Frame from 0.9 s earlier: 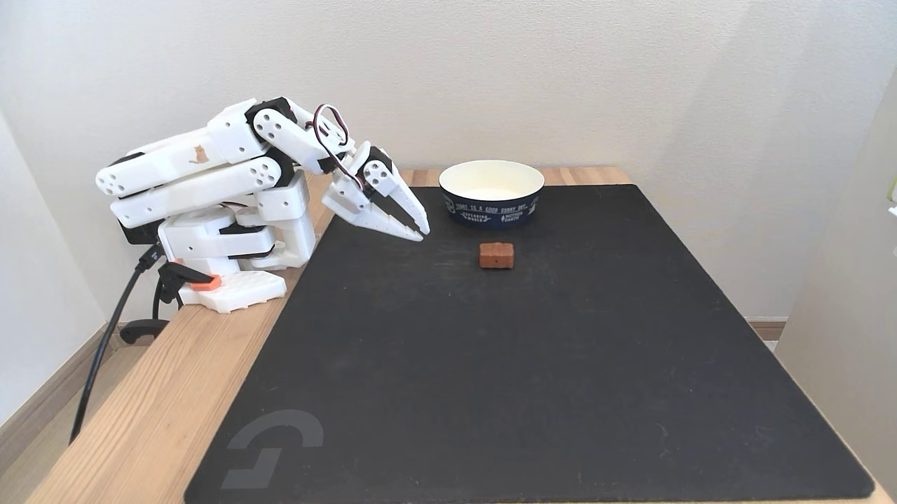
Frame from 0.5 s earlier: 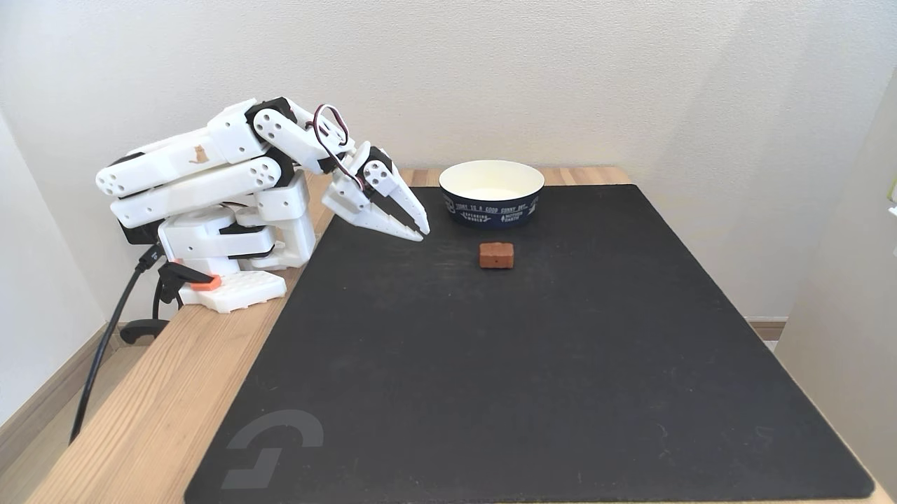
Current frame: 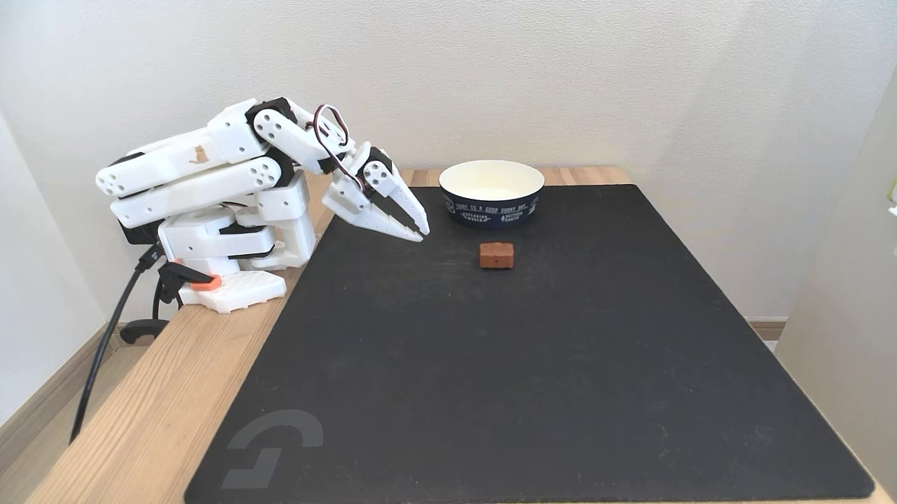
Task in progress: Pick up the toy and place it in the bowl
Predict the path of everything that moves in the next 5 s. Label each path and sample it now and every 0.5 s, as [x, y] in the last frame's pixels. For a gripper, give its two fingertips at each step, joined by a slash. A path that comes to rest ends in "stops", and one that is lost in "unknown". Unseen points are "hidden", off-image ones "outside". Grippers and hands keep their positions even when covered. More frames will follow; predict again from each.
brown toy block: [496, 256] [496, 256] [496, 256] [497, 256] [499, 256] [501, 255] [501, 230] [501, 168] [506, 171] [512, 200] [512, 200]
white robot gripper: [422, 238]/[428, 231] [422, 238]/[445, 213] [428, 236]/[466, 195] [444, 237]/[488, 196] [460, 247]/[501, 222] [475, 258]/[515, 248] [486, 241]/[522, 236] [489, 182]/[521, 166] [490, 160]/[527, 132] [477, 173]/[514, 144] [448, 203]/[464, 188]

